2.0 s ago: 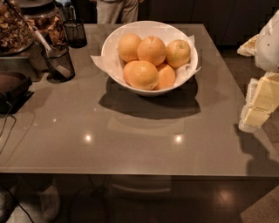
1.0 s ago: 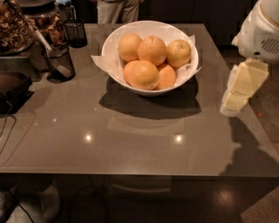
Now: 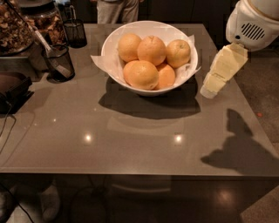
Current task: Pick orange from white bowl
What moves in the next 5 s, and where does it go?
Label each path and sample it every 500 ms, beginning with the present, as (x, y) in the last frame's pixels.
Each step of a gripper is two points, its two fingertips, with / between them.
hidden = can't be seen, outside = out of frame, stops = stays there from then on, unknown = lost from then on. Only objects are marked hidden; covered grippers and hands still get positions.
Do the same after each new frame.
robot gripper: (206, 95)/(230, 37) (185, 82)/(225, 35) (168, 70)/(218, 34) (149, 59)/(204, 30) (132, 49)/(192, 26) (125, 45)/(187, 25) (113, 38)/(177, 23) (113, 37)/(175, 24) (117, 37)/(174, 27) (122, 39)/(173, 30) (126, 42)/(176, 33)

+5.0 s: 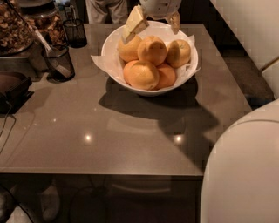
robot gripper: (126, 42)/(176, 33) (129, 45)/(172, 36) (131, 47)/(173, 39) (133, 52)/(174, 41) (136, 53)/(174, 42) (138, 53)/(172, 43) (138, 54)/(168, 47) (139, 53)/(167, 46) (141, 48)/(165, 42) (146, 41)/(156, 39) (148, 39)/(153, 38)

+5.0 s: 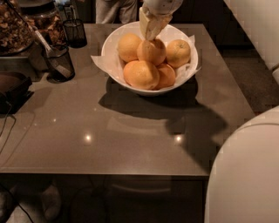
robot gripper: (148, 39)/(153, 38) (148, 39)/(153, 38) (136, 40)/(163, 34) (123, 39)/(175, 29) (120, 36)/(177, 27) (125, 39)/(176, 32) (130, 43)/(174, 37) (132, 44)/(174, 38) (134, 47)/(173, 40) (135, 46)/(169, 42) (134, 49)/(166, 45)

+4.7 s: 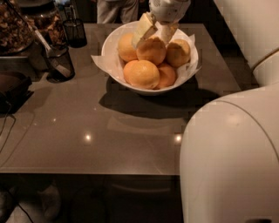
robot gripper: (135, 47)/(165, 44) (134, 50)/(166, 46) (133, 51)/(167, 46) (134, 52)/(167, 47) (137, 52)/(166, 47) (139, 51)/(166, 47) (143, 45)/(162, 42) (149, 38)/(157, 37) (150, 37)/(155, 37) (150, 37)/(155, 37) (142, 36)/(162, 34)

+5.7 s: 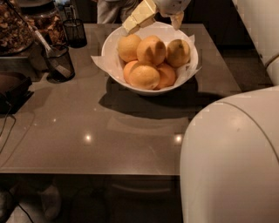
robot gripper: (125, 34)/(176, 29) (123, 39)/(179, 32) (122, 40)/(178, 33) (122, 40)/(173, 35) (122, 38)/(161, 37) (118, 35)/(159, 34) (118, 34)/(160, 31) (116, 32)/(159, 28) (115, 30)/(159, 26) (117, 30)/(163, 27) (119, 31)/(166, 28)

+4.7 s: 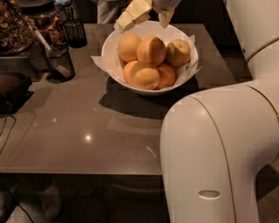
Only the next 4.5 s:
robot gripper: (118, 30)/(164, 27) (121, 32)/(166, 29) (125, 34)/(167, 30) (129, 37)/(168, 33) (135, 40)/(166, 37) (137, 42)/(166, 39) (139, 45)/(167, 43) (135, 50)/(165, 45) (133, 54)/(163, 47) (136, 54)/(161, 48)

